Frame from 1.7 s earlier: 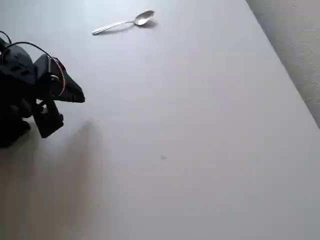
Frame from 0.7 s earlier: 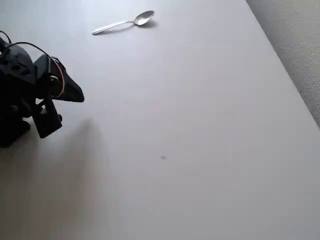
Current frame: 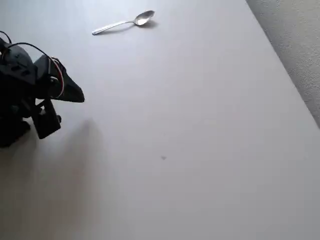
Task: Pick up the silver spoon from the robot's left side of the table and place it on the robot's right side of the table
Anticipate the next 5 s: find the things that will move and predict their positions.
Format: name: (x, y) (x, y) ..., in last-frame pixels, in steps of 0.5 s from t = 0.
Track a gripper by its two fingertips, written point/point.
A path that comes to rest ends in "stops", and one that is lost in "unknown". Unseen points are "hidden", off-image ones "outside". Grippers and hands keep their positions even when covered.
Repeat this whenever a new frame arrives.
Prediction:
silver spoon: (125, 23) (125, 23) (125, 23) (125, 23) (125, 23) (125, 23) (125, 24) (130, 33) (141, 56) (148, 96) (142, 135)
black robot gripper: (83, 101)/(83, 98) (83, 86)/(83, 78) (83, 70)/(83, 57) (90, 56)/(90, 41) (101, 43)/(100, 29) (113, 31)/(111, 16) (119, 30)/(118, 18) (126, 38)/(126, 31) (135, 56)/(136, 52) (140, 92)/(142, 88) (131, 133)/(134, 128)

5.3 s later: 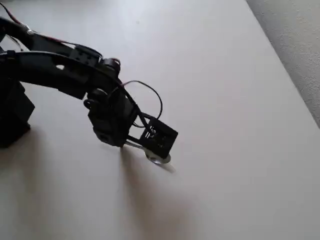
silver spoon: (134, 145) (142, 155) (137, 157) stops
black robot gripper: (121, 147)/(123, 142) (130, 157)/(132, 152) (126, 160)/(129, 151) (121, 162)/(126, 148) (120, 145)/(127, 126) (105, 71)/(108, 66) (84, 94)/(84, 91) (80, 103)/(80, 100) (79, 107)/(79, 104) stops

